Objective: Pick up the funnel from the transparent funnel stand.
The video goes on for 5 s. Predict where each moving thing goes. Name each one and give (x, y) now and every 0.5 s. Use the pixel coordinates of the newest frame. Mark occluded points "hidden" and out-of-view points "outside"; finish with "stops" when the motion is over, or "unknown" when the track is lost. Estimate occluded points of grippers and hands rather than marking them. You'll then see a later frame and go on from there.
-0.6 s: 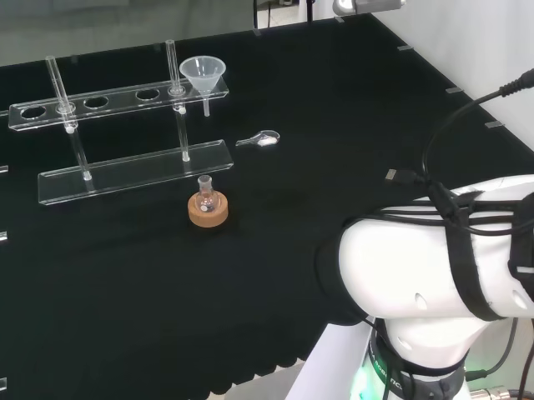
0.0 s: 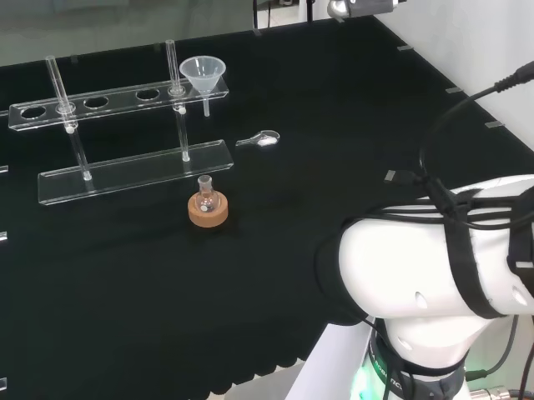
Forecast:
robot's hand: outside outside outside outside outside (211, 6) (198, 36) (190, 54) (191, 62) (193, 67) (194, 69)

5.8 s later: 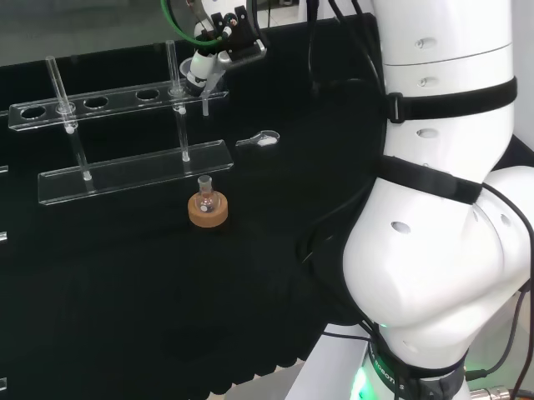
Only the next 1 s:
translucent plastic funnel: (203, 78) (208, 74) (210, 45)
robot's hand: (197, 72) (210, 77) (214, 48)

